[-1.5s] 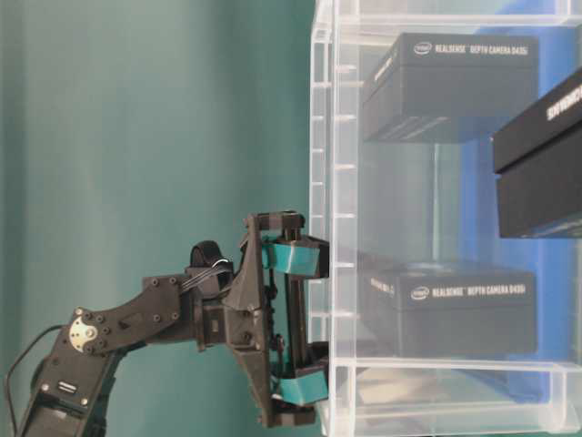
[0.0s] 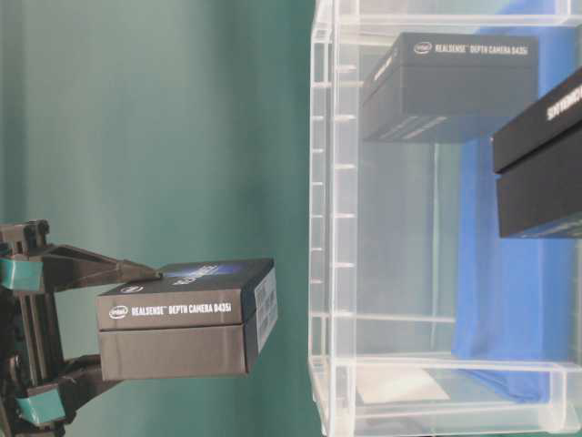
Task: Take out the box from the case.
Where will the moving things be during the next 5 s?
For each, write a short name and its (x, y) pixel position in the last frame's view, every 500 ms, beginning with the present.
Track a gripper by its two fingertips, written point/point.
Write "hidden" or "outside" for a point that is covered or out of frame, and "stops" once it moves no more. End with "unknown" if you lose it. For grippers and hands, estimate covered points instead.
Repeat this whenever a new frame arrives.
black RealSense camera box: (188, 319) (189, 320) (188, 320) (181, 330) (172, 379) (169, 414) (269, 434) (389, 435) (507, 435) (580, 435) (580, 435)
robot's left gripper: (164, 343)/(153, 278) (164, 344)/(153, 280) (164, 344)/(153, 279) (154, 353)/(142, 280) (132, 425)/(118, 326) outside/(100, 373) outside/(186, 400) outside/(431, 426) outside outside outside

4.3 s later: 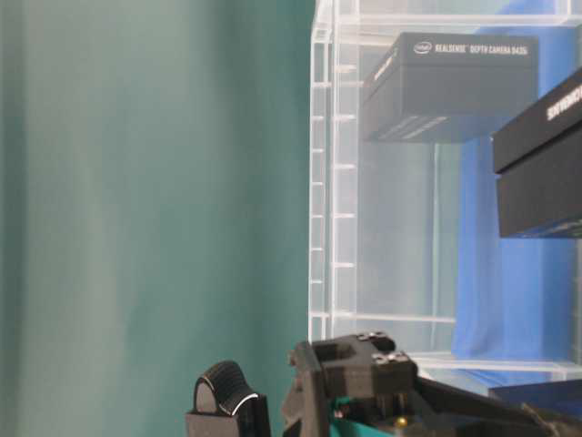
robot's left gripper: outside outside outside/(493, 414) outside/(189, 401) outside/(150, 384) outside outside outside outside outside outside

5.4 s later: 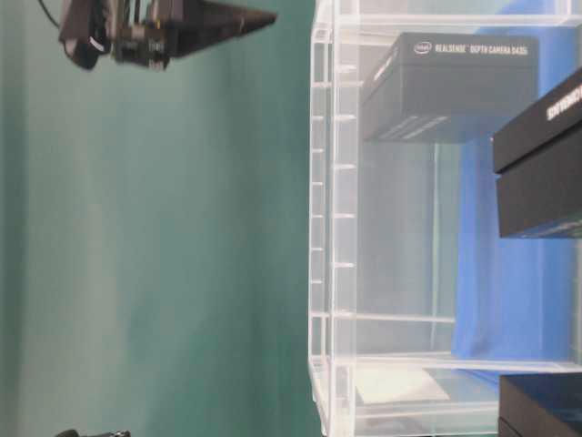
robot's right gripper: (266, 35)/outside (280, 130)/(292, 32) (286, 152)/(297, 54) (286, 152)/(298, 54) (286, 151)/(298, 54) (318, 151)/(324, 53) (362, 149)/(367, 51) (387, 150)/(394, 54) (402, 155)/(408, 60) (400, 147)/(405, 78) (399, 138)/(403, 68)

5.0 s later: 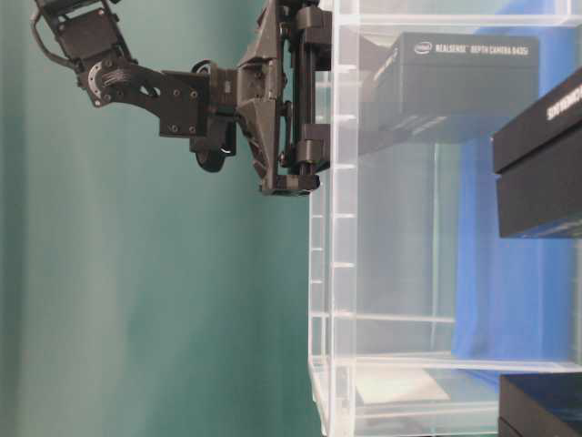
black RealSense camera box: (448, 88) (385, 84) (319, 79) (256, 73) (247, 71) (238, 69) (233, 62) (231, 51) (228, 40) (212, 12) (202, 0)
robot's right gripper: (399, 138)/(403, 68) (367, 137)/(369, 67) (264, 126)/(266, 56) (202, 122)/(204, 51) (190, 118)/(191, 46) (190, 118)/(191, 46) (190, 118)/(190, 46) (187, 113)/(186, 39) (171, 97)/(168, 7) (139, 38)/outside outside

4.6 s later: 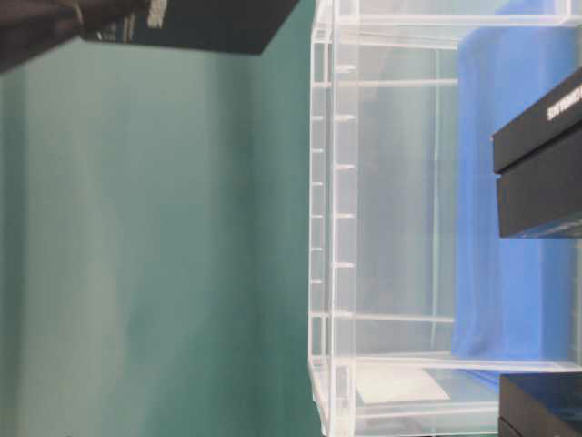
black RealSense camera box: (205, 0) (200, 0) (317, 0) (464, 0) (529, 0) (557, 0) (580, 0) stops
robot's right gripper: (128, 3)/outside outside outside outside outside outside outside outside outside (219, 12)/outside outside

